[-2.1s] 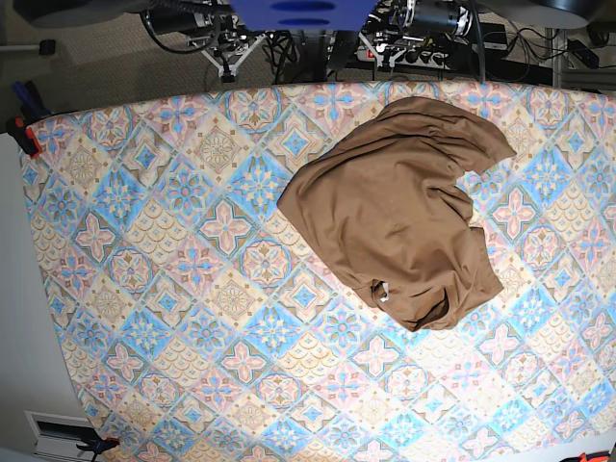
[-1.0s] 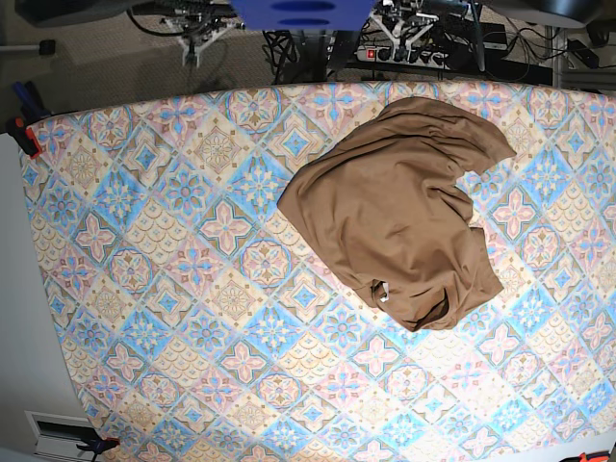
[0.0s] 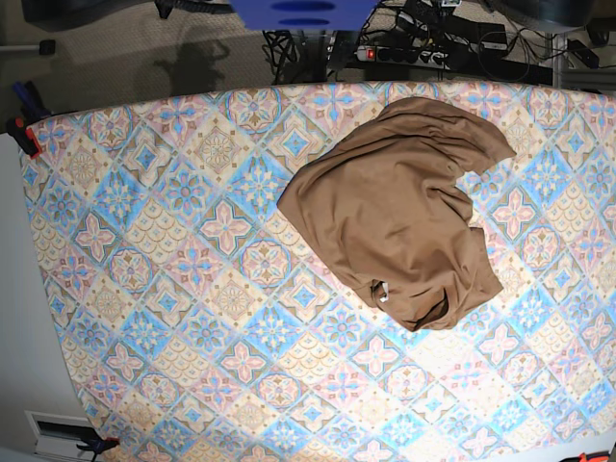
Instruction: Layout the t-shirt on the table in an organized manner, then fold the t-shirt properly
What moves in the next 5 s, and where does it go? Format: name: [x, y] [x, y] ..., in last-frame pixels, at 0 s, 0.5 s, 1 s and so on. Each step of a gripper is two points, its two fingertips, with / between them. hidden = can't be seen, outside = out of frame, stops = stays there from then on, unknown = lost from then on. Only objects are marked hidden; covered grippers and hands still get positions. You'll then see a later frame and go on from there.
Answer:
brown t-shirt: [400, 210] [400, 210] [400, 210] [400, 210] [400, 210] [400, 210] [400, 210] [401, 210] [399, 213] [362, 218] [303, 225]
robot's left gripper: [446, 25]/[446, 25] [455, 44]/[455, 44] [478, 86]/[477, 86] [496, 138]/[496, 138] [499, 144]/[499, 144] [530, 140]/[530, 140] [529, 140]/[529, 140] [528, 140]/[528, 140] [528, 140]/[528, 140] [527, 139]/[527, 139] [505, 142]/[505, 142]
robot's right gripper: [166, 14]/[166, 14] [148, 35]/[148, 35] [163, 81]/[163, 81] [217, 86]/[217, 86] [260, 132]/[233, 138] [303, 225]/[281, 227] [275, 187]/[255, 184] [311, 171]/[291, 170] [312, 188]/[309, 188] [251, 212]/[250, 211] [192, 230]/[191, 230]

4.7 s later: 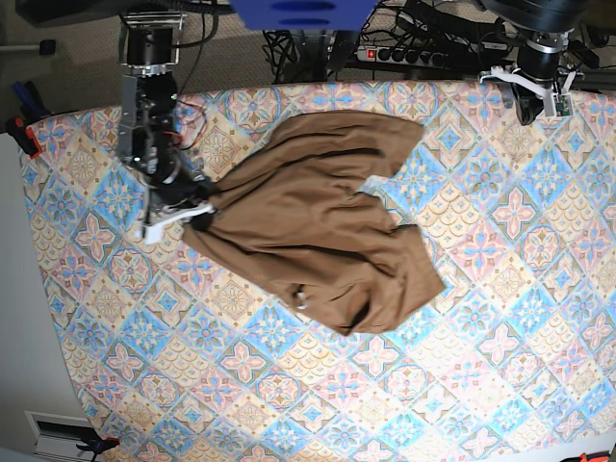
brown t-shirt: [315, 222] [295, 226] [295, 226] [296, 226] [297, 225] [297, 225] [300, 224] [298, 226] [296, 226] stops
robot's left gripper: [524, 132]/[524, 132] [446, 176]/[446, 176] [384, 200]/[369, 194] [379, 185]/[365, 178] [450, 256]/[437, 256] [444, 266]/[432, 267] [431, 265]/[420, 265] [387, 279]/[386, 279] [469, 294]/[469, 294] [440, 286]/[435, 286] [434, 273]/[424, 273]
robot's right gripper: [210, 213]/[210, 212] [193, 231]/[192, 230] [193, 229]/[192, 229] [193, 229]/[192, 229] [202, 227]/[201, 226] [200, 227]/[199, 226] [219, 228]/[209, 223] [224, 225]/[207, 219] [211, 209]/[195, 202] [212, 199]/[196, 192] [211, 199]/[195, 192]

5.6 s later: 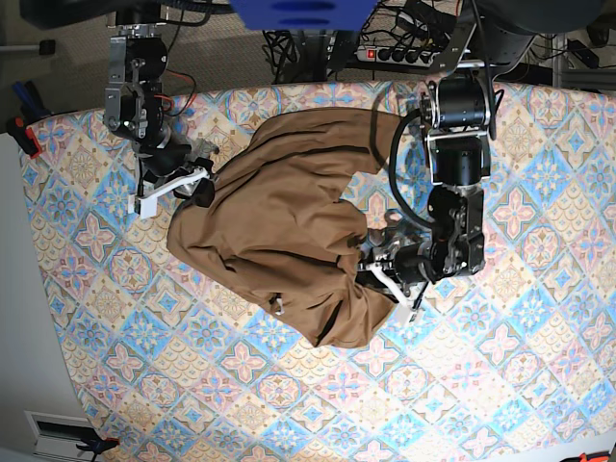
brown t-shirt: [288, 227] [307, 227] [326, 226] [364, 218] [375, 218] [381, 218] [377, 221] [361, 232] [343, 243] [327, 252] [327, 252]
robot's left gripper: [376, 281]/[367, 282] [361, 288]/[360, 288] [428, 314]/[428, 314] [523, 249]/[523, 249] [531, 238]/[531, 238] [531, 232]/[530, 232] [529, 226]/[529, 226] [518, 205]/[517, 205] [509, 194]/[508, 194] [499, 195]/[498, 195] [502, 197]/[493, 197]
robot's right gripper: [212, 190]/[196, 184] [212, 190]/[197, 183] [212, 191]/[197, 184] [224, 189]/[207, 186] [235, 150]/[219, 149] [269, 189]/[253, 192] [272, 175]/[270, 175] [213, 237]/[212, 237] [189, 272]/[188, 272] [208, 253]/[173, 262] [212, 197]/[178, 194]

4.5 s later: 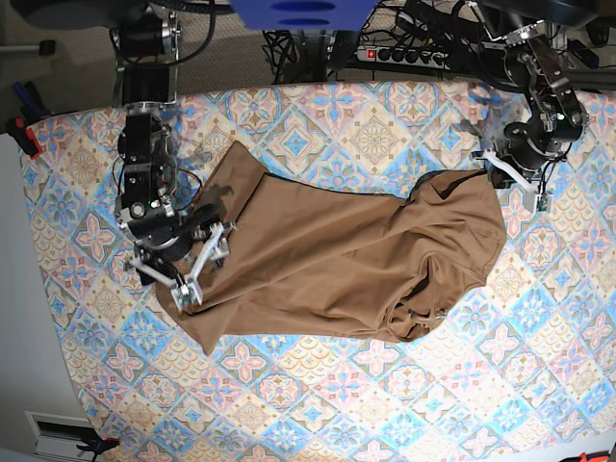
robot's left gripper: [499, 195]/[498, 195] [502, 197]/[493, 197] [503, 197]/[494, 197] [503, 197]/[494, 197] [504, 201]/[495, 201] [491, 202]/[481, 202] [490, 203]/[481, 202] [522, 215]/[505, 217] [517, 221]/[497, 224] [527, 220]/[510, 225] [480, 228]/[472, 228]
robot's right gripper: [208, 253]/[173, 262] [212, 197]/[178, 194] [221, 170]/[192, 162] [269, 161]/[240, 156] [268, 155]/[255, 152] [263, 155]/[250, 152] [244, 155]/[233, 151] [236, 153]/[229, 151] [230, 152]/[222, 150] stops

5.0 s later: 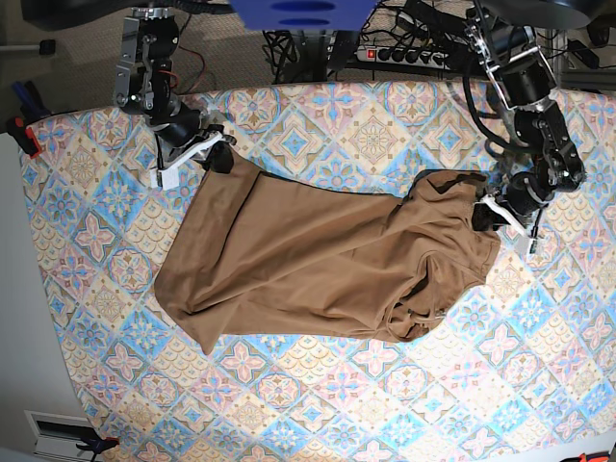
brown t-shirt: [325, 252] [323, 248] [344, 238] [345, 249] [341, 268] [307, 296] [313, 291] [311, 253] [309, 241] [308, 255] [311, 260]
robot's left gripper: [480, 228]/[472, 228] [472, 195]/[471, 194] [503, 193]/[502, 193] [527, 212]/[526, 212] [559, 265]/[558, 265] [549, 334]/[548, 334] [588, 366]/[587, 365] outside [528, 314]/[526, 314] [467, 330]/[466, 330] [488, 348]/[478, 351]
robot's right gripper: [226, 152]/[220, 151] [217, 165]/[216, 165] [215, 165]/[214, 165] [156, 187]/[155, 187] [112, 256]/[111, 255] [38, 324]/[37, 324] outside [0, 319]/outside [108, 357]/[107, 357] [130, 336]/[129, 336] [153, 371]/[134, 363]

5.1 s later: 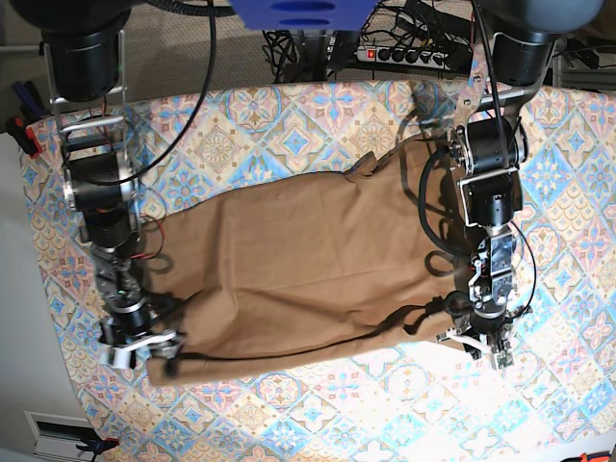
brown t-shirt: [312, 261] [311, 261] [311, 261] [311, 261] [311, 261] [311, 261] [311, 261] [311, 261] [311, 261] [311, 262] [305, 273]
robot's left gripper: [494, 353]/[482, 357] [493, 381]/[480, 383] [487, 324]/[471, 326] [477, 300]/[460, 298] [467, 232]/[451, 227] [486, 162]/[471, 158] [427, 168]/[412, 162] [448, 161]/[433, 158] [435, 159]/[423, 156] [440, 177]/[439, 177] [444, 284]/[443, 284]
robot's right gripper: [172, 365]/[140, 355] [190, 372]/[148, 365] [172, 306]/[137, 291] [140, 278]/[97, 266] [109, 246]/[58, 239] [90, 201]/[40, 200] [118, 183]/[68, 182] [114, 187]/[64, 186] [114, 187]/[64, 186] [114, 187]/[64, 186] [117, 179]/[67, 178]

